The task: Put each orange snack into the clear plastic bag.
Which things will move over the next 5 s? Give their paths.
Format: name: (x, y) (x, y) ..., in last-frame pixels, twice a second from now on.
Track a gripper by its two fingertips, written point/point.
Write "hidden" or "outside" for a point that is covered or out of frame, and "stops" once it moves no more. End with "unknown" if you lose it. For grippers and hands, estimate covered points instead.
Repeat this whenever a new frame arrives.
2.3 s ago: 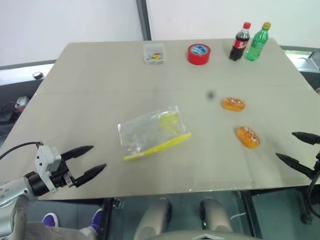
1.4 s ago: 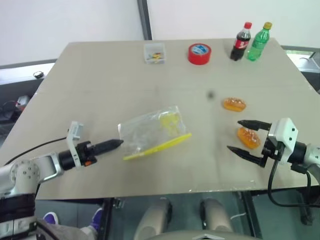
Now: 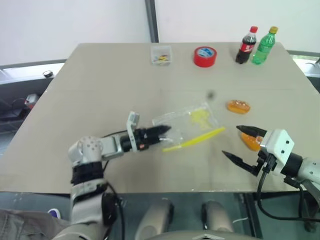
clear plastic bag with yellow zipper: (187, 127) (195, 123) (195, 118) (187, 114) (180, 110) (182, 99) (192, 92) (183, 92) (182, 91) (185, 91) (188, 91)
orange bread snack: (253, 140) (251, 140) (250, 140) (249, 139) (248, 138) (247, 138) (248, 139) (247, 138) stops
orange bread snack: (238, 107) (238, 107) (236, 107) (235, 107) (233, 106) (232, 105) (232, 104) stops
left gripper: (171, 127)/(166, 139) (180, 122)/(176, 130) (183, 117)/(181, 121) (179, 108)/(178, 111) (176, 104)/(175, 106) (171, 102)/(169, 105) (170, 96)/(182, 110) (175, 95)/(190, 110) (176, 95)/(189, 110) (175, 94)/(181, 103) (170, 92)/(171, 95)
right gripper: (236, 127)/(222, 151) (233, 126)/(218, 150) (225, 121)/(211, 144) (212, 114)/(197, 134) (202, 113)/(196, 123) (207, 95)/(207, 99) (214, 85)/(213, 87) (203, 83)/(202, 86) (202, 82)/(201, 84) (205, 87)/(203, 91) (212, 92)/(205, 104)

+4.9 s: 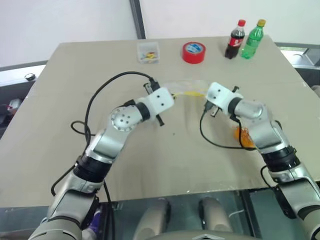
clear plastic bag with yellow zipper: (187, 91) (186, 94) (182, 98) (185, 98) (185, 99) (183, 101) (181, 102) (178, 100) (176, 98) (177, 99) (175, 104)
orange bread snack: (245, 137) (245, 136) (244, 136) (244, 136) (243, 136) (243, 136) (244, 135) (246, 135) (247, 134) (229, 123) (196, 110)
left gripper: (174, 94)/(175, 97) (170, 97)/(172, 100) (174, 101)/(175, 104) (171, 101)/(173, 104) (169, 104)/(170, 107) (167, 109)/(169, 112) (166, 111)/(167, 114) (165, 109)/(166, 112) (164, 107)/(165, 110) (164, 107)/(166, 110) (168, 117)/(170, 120)
right gripper: (207, 92)/(205, 96) (198, 94)/(196, 100) (187, 99)/(188, 101) (190, 99)/(192, 102) (191, 100)/(190, 103) (191, 101)/(187, 105) (192, 101)/(186, 108) (217, 112)/(208, 120) (242, 124)/(231, 132) (231, 120)/(221, 126) (197, 108)/(189, 115)

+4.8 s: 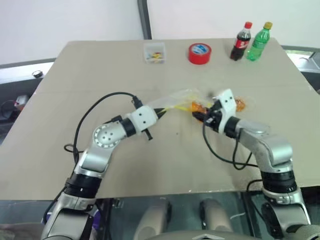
clear plastic bag with yellow zipper: (179, 101) (170, 107) (169, 109) (173, 110) (172, 105) (170, 102) (170, 102) (168, 103) (166, 105) (163, 106) (161, 106)
orange bread snack: (201, 109) (188, 111) (182, 107) (189, 105) (184, 104) (180, 104) (180, 104) (178, 104) (177, 106) (175, 105) (174, 105)
orange bread snack: (234, 104) (230, 103) (229, 103) (228, 103) (229, 103) (229, 103) (229, 101) (208, 107) (190, 111) (177, 111) (177, 111)
left gripper: (165, 109)/(166, 111) (171, 125)/(172, 128) (167, 124)/(168, 128) (167, 120)/(168, 123) (161, 112)/(163, 114) (157, 107)/(159, 110) (157, 109)/(159, 111) (158, 111)/(159, 113) (160, 116)/(162, 119) stops
right gripper: (201, 106)/(192, 113) (190, 109)/(183, 115) (182, 108)/(176, 111) (198, 107)/(191, 114) (208, 99)/(196, 111) (231, 90)/(218, 105) (232, 95)/(222, 105) (213, 105)/(205, 112) (195, 109)/(188, 116) (182, 107)/(174, 116) (181, 106)/(172, 116)

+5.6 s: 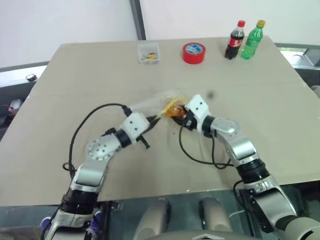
clear plastic bag with yellow zipper: (160, 106) (155, 114) (158, 115) (163, 112) (173, 101) (187, 84) (191, 93) (187, 110) (186, 108) stops
orange bread snack: (173, 106) (165, 110) (165, 110) (168, 110) (181, 100) (199, 84) (204, 92) (200, 107) stops
orange bread snack: (176, 112) (166, 116) (163, 118) (164, 118) (174, 107) (188, 89) (191, 94) (186, 108) stops
left gripper: (158, 116)/(160, 119) (161, 129)/(163, 131) (157, 124)/(158, 127) (155, 117)/(157, 120) (158, 101)/(160, 104) (164, 77)/(166, 80) (168, 89)/(169, 92) (169, 109)/(171, 112) stops
right gripper: (181, 105)/(171, 117) (173, 109)/(164, 122) (170, 106)/(162, 125) (189, 100)/(181, 120) (201, 84)/(196, 99) (219, 60)/(216, 68) (223, 81)/(220, 90) (202, 107)/(199, 120) (178, 107)/(177, 113) (175, 106)/(175, 112) (177, 106)/(177, 110)

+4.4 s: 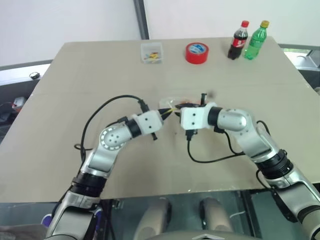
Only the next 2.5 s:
clear plastic bag with yellow zipper: (186, 107) (186, 107) (186, 107) (190, 106) (193, 94) (196, 90)
orange bread snack: (199, 106) (199, 106) (199, 106) (202, 107) (206, 94) (206, 90)
orange bread snack: (186, 107) (186, 107) (187, 107) (190, 107) (193, 97) (193, 89)
left gripper: (171, 109)/(173, 112) (171, 109)/(173, 112) (171, 109)/(173, 112) (170, 104)/(171, 106) (168, 82)/(169, 85) (167, 79)/(169, 82)
right gripper: (175, 106)/(174, 113) (177, 106)/(177, 110) (177, 107)/(177, 112) (209, 103)/(208, 106) (227, 76)/(226, 79) (228, 84)/(227, 88)

